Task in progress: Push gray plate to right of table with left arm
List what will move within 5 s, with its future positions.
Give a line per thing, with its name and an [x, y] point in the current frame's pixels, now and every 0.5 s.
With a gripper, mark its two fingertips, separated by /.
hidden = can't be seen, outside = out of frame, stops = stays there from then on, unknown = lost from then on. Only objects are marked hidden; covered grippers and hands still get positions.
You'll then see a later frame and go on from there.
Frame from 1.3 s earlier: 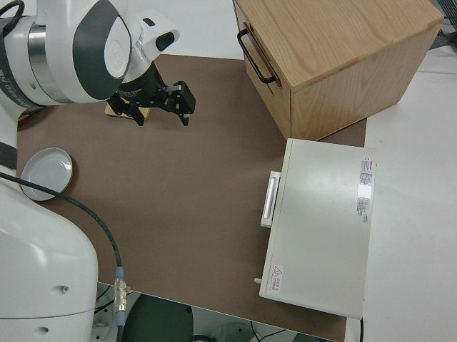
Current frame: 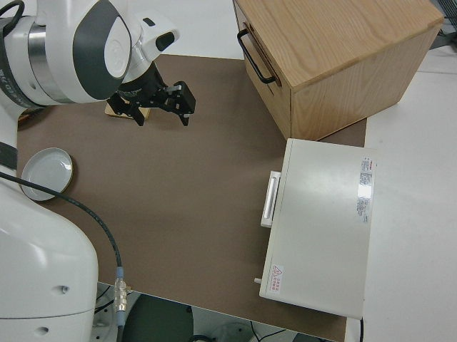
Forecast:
gray plate: [46, 174] [46, 174] [46, 174] [46, 174] [47, 174] [48, 174] [53, 174] [65, 173] [84, 174] [120, 178] [140, 181]
left gripper: outside outside outside outside outside outside [35, 174]/[38, 173] [45, 175]/[48, 173] [61, 177]/[64, 175] [95, 181]/[98, 180] [114, 185]/[118, 184]

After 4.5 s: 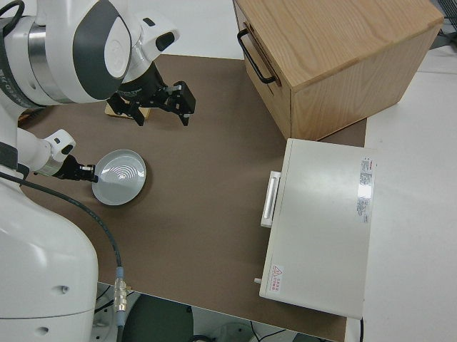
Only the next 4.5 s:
gray plate: [119, 177] [139, 181] [150, 183] [157, 186] [165, 188] stops
left gripper: [94, 181]/[97, 180] [113, 185]/[116, 183] [124, 188]/[128, 187] [132, 191]/[136, 190] [139, 194]/[144, 193] [115, 183]/[128, 182] [80, 167]/[104, 166] outside outside outside

